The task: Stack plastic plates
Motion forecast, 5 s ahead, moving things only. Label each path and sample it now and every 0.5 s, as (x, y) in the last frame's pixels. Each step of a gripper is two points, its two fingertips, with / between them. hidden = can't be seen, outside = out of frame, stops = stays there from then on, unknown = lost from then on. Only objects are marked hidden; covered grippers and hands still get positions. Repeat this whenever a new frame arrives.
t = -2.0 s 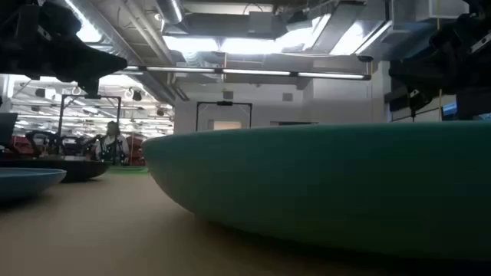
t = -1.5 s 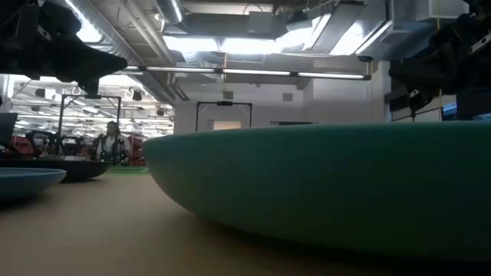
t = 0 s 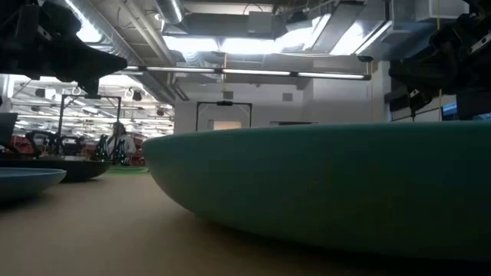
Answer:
robot's left gripper: (126, 64)/(126, 64) (126, 62)/(126, 62) (127, 45)/(127, 45) (143, 37)/(143, 37) (169, 18)/(169, 18) (196, 46)/(193, 38) (215, 67)/(213, 58) (219, 70)/(217, 61) (191, 86)/(183, 73) (161, 44)/(152, 28) (166, 35)/(166, 23)
robot's right gripper: (396, 67)/(395, 67) (394, 68)/(393, 69) (390, 64)/(389, 65) (371, 76)/(371, 76) (344, 64)/(343, 65) (336, 75)/(331, 83) (335, 108)/(331, 119) (322, 91)/(317, 106) (270, 89)/(267, 102) (177, 78)/(187, 98) (82, 114)/(109, 137)

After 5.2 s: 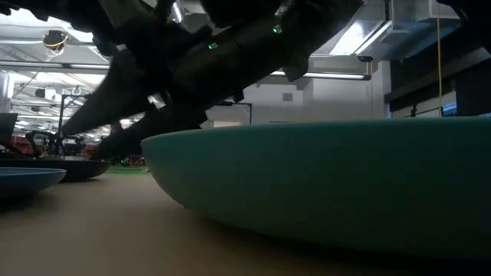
teal plastic deep plate: (338, 184) (338, 184) (338, 184) (338, 184) (338, 184) (306, 170) (262, 109) (189, 47) (61, 97) (33, 114) (28, 126)
robot's left gripper: (163, 31)/(161, 17) (152, 43)/(145, 27) (176, 56)/(174, 42) (172, 54)/(169, 39) (171, 55)/(169, 40) (170, 47)/(167, 27) (178, 2)/outside outside outside stops
robot's right gripper: (67, 125)/(97, 146) (243, 106)/(245, 106) (413, 107)/(402, 111) (437, 148)/(432, 153) (416, 179)/(418, 181) (405, 172)/(405, 173) (296, 90)/(296, 91) (202, 95)/(202, 95) (84, 83)/(85, 85) (62, 95)/(64, 97) (53, 88)/(75, 104)

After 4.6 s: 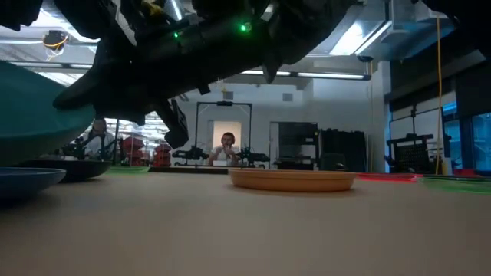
teal plastic deep plate: (32, 115) (28, 129) (23, 143) (19, 155) stops
black plastic plate: (55, 169) (55, 169) (55, 169) (55, 169) (55, 169) (55, 169) (55, 169) (55, 169) (59, 169) (71, 163) (76, 117)
robot's left gripper: outside outside outside (220, 20)/outside (209, 43)/(194, 30) (195, 79)/(185, 75) (146, 143)/(147, 144) (94, 155)/(97, 160) (74, 172)/(77, 178) (70, 175)/(70, 177) (83, 107)/(82, 107)
robot's right gripper: (61, 94)/(64, 97) (57, 82)/(80, 98) (182, 77)/(195, 78) (266, 116)/(271, 115) (268, 92)/(271, 93) (359, 46)/(354, 50) (416, 125)/(410, 121) (403, 122)/(400, 118) stops

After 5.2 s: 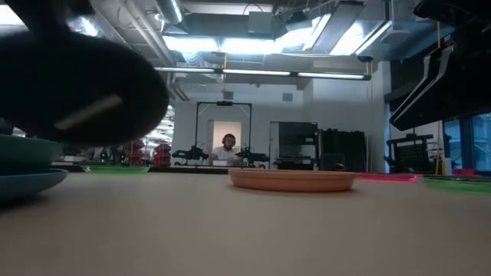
black plastic plate: (75, 89) (37, 60) hidden hidden hidden hidden hidden hidden hidden hidden hidden
orange plastic plate: (292, 180) (292, 180) (292, 180) (292, 180) (292, 180) (292, 180) (284, 178) (271, 175) (242, 165) (146, 128) (50, 90)
robot's left gripper: (55, 51)/(54, 50) outside outside outside outside (191, 71)/(189, 70) (262, 157)/(260, 164) (267, 186)/(265, 190) (259, 161)/(259, 162) (151, 16)/(148, 14) outside
robot's right gripper: (402, 120)/(398, 117) (402, 120)/(398, 117) (402, 131)/(398, 127) (404, 132)/(399, 128) (401, 128)/(395, 125) (393, 121)/(389, 117) (386, 117)/(384, 114) (385, 116)/(383, 113) stops

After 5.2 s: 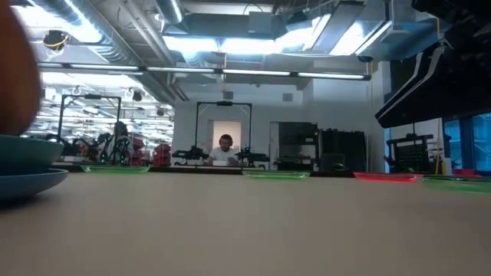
translucent green plate: (460, 185) (460, 185) (460, 185) (460, 185) (458, 178) (454, 168) (451, 173) (450, 186) (449, 186) (440, 184) (424, 185)
robot's left gripper: outside outside outside (64, 28)/(40, 8) (69, 92)/(45, 86) (68, 92)/(44, 86) (68, 92)/(44, 86) (69, 92)/(46, 86) (72, 92)/(49, 87) (74, 90)/(51, 84) (79, 90)/(58, 84)
robot's right gripper: (385, 116)/(383, 112) (387, 118)/(384, 115) (391, 122)/(386, 118) (432, 125)/(428, 121) (485, 156)/(483, 149) (488, 188)/(487, 179) outside (487, 175)/(479, 167) (486, 183)/(479, 177) (477, 182)/(476, 181) (470, 158)/(470, 158)

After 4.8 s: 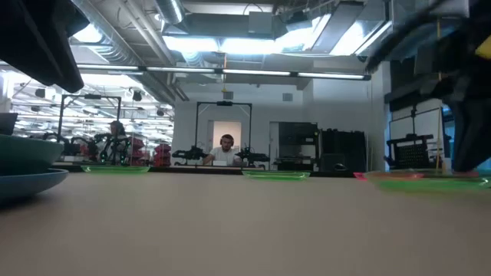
translucent green plate: (431, 182) (409, 191) (402, 195) (402, 195) (386, 192) (353, 186) (310, 138) hidden hidden hidden hidden
robot's left gripper: (76, 90)/(55, 84) (108, 60)/(83, 47) (227, 62)/(216, 51) (324, 156)/(325, 169) (356, 183)/(359, 200) (349, 197)/(349, 198) (251, 49)/(251, 49) outside outside (48, 51)/(29, 50) (107, 118)/(102, 131)
robot's right gripper: (470, 166)/(470, 166) (446, 142)/(444, 142) (458, 87)/(412, 103) outside/(424, 16) outside/(422, 16) outside/(421, 16) outside/(429, 1) outside/(427, 2) outside/(429, 3) outside/(424, 6) (406, 28)/(386, 38)

